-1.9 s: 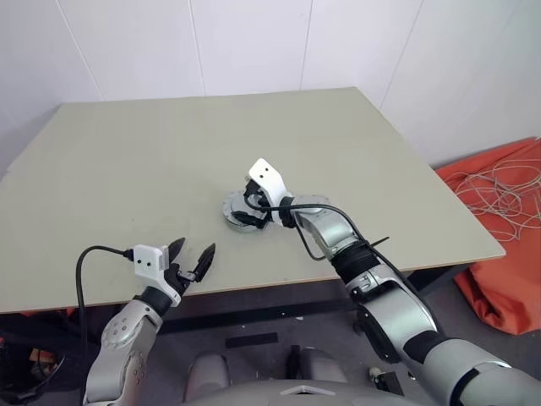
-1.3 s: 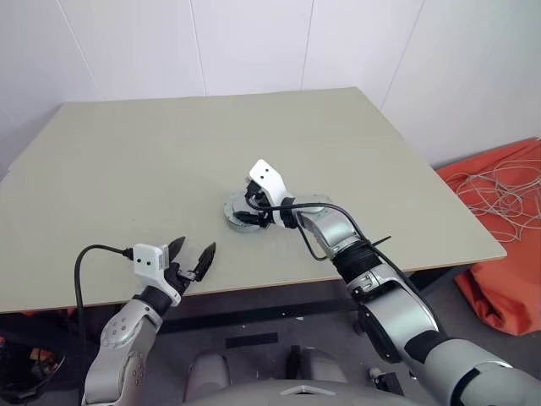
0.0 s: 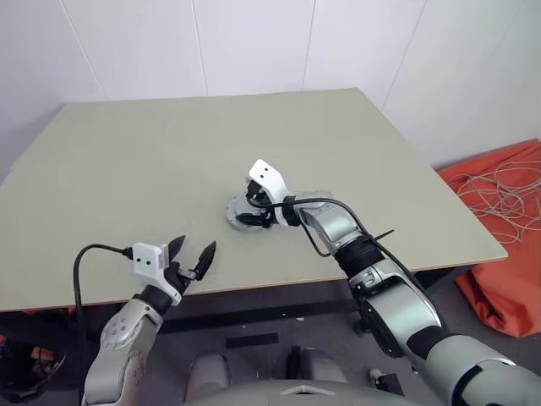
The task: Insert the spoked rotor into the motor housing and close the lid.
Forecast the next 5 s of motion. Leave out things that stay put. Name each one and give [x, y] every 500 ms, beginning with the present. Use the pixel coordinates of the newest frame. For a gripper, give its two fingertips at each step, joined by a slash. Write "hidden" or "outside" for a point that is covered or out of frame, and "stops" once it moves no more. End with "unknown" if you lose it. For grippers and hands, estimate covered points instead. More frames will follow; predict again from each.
left gripper: [185, 235]/[216, 240] [186, 237]/[216, 242] [185, 239]/[215, 244] [189, 225]/[218, 235] [200, 199]/[218, 209] [215, 189]/[220, 193] [236, 189]/[239, 192] [240, 192]/[243, 195] [243, 196]/[246, 199] [246, 200]/[249, 202] [248, 200]/[251, 202]

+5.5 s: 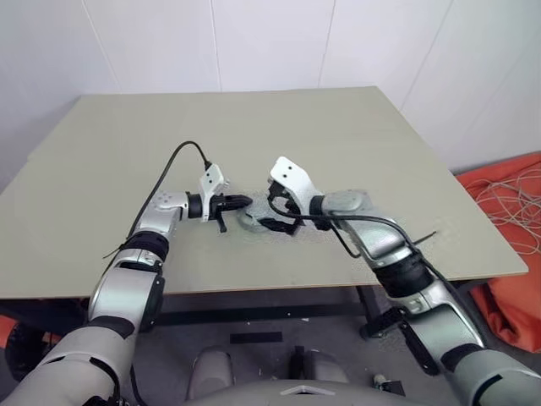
right gripper: [257, 221]/[274, 194] [262, 204]/[283, 197] [265, 197]/[283, 204] [271, 195]/[288, 209] [275, 192]/[291, 213] [270, 193]/[285, 214] [264, 194]/[280, 217] [257, 199]/[274, 223] [260, 197]/[273, 221] [259, 203]/[269, 219] [260, 203]/[270, 219]

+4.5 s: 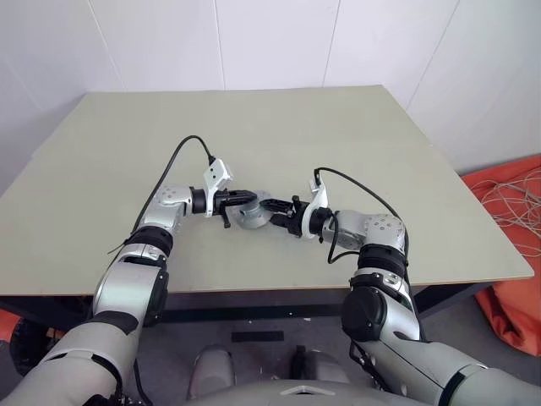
round metal lid: [252, 206] [253, 206] [258, 205] [257, 204] [254, 203] [250, 201] [249, 198] [248, 194] [247, 188] [238, 178] [223, 176]
round metal motor housing: [252, 211] [253, 210] [258, 210] [257, 209] [254, 207] [250, 206] [250, 203] [249, 199] [248, 193] [239, 184] [224, 183]
left gripper: [254, 195]/[258, 196] [255, 194]/[258, 196] [255, 194]/[258, 195] [252, 195]/[255, 197] [235, 205]/[235, 209] [217, 215]/[216, 221] [213, 222]/[211, 229] [215, 218]/[215, 226] [216, 210]/[219, 223] [220, 194]/[227, 212] [223, 178]/[232, 201]
right gripper: [259, 203]/[269, 219] [260, 203]/[270, 219] [264, 201]/[275, 217] [265, 200]/[274, 216] [265, 200]/[272, 212] [265, 199]/[270, 209] [265, 196]/[269, 206] [265, 193]/[269, 203] [265, 187]/[268, 198] [258, 178]/[262, 189] [243, 176]/[248, 188]

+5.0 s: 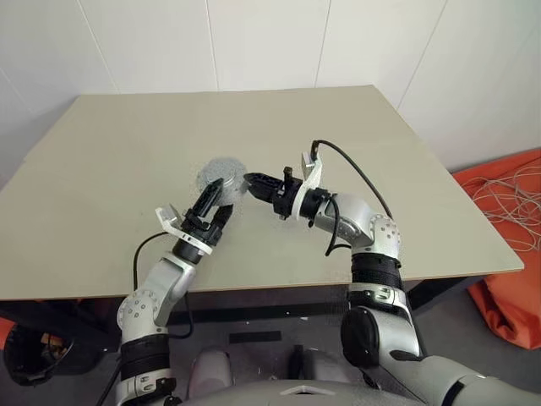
round metal lid: [223, 176] [221, 184] [221, 184] [220, 189] [175, 181] [139, 195] [143, 209] stops
round metal motor housing: [224, 183] [222, 189] [222, 189] [221, 194] [176, 186] [141, 200] [144, 214] stops
left gripper: [223, 178]/[232, 201] [213, 172]/[222, 197] [216, 177]/[220, 193] [215, 182]/[217, 197] [171, 174]/[173, 189] [134, 186]/[138, 201] [137, 199]/[141, 212] [134, 192]/[139, 215] [112, 210]/[119, 232] [142, 193]/[153, 209] [154, 205]/[189, 201]
right gripper: [243, 176]/[248, 188] [242, 180]/[246, 192] [243, 180]/[246, 192] [247, 173]/[251, 190] [272, 194]/[291, 209] [260, 205]/[281, 216] [260, 205]/[281, 216] [259, 206]/[280, 217] [260, 205]/[281, 216] [268, 205]/[291, 207] [284, 206]/[314, 194]

